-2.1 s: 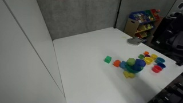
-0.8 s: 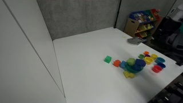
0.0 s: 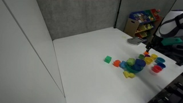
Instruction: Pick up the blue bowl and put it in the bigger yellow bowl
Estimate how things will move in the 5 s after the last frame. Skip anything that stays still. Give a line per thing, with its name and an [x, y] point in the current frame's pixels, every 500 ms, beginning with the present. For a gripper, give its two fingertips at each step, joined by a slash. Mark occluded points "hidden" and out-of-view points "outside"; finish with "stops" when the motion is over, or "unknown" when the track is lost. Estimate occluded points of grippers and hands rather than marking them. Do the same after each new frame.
gripper: [156, 51]/[148, 52] [154, 54]/[146, 55] [152, 57]/[144, 57] [150, 60]/[144, 60] [146, 60]/[145, 60] [146, 57]/[145, 57] [148, 58]/[147, 58] [154, 55]/[147, 56] [165, 52]/[156, 53] [171, 55]/[161, 55] [169, 56]/[159, 55]

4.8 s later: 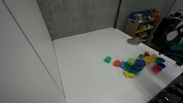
light blue bowl: [160, 61] [160, 61] [160, 61] [160, 61] [161, 61] [161, 60] [159, 57] [155, 55] [154, 56] [152, 57] [149, 59]
gripper: [170, 55]/[160, 55] [167, 57]/[158, 57] [168, 58]/[158, 58] [166, 59]/[156, 58] [162, 60]/[156, 60] [159, 60]/[158, 60] [157, 55]/[156, 55] [153, 54]/[151, 54] [150, 56]/[149, 56] [149, 57]/[148, 57] [150, 57]/[148, 57]

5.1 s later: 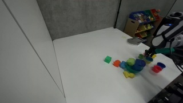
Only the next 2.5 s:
gripper: [151, 57]/[147, 57] [154, 55]/[146, 56] [156, 50]/[147, 51] [169, 42]/[159, 44] outside/[175, 33] unknown

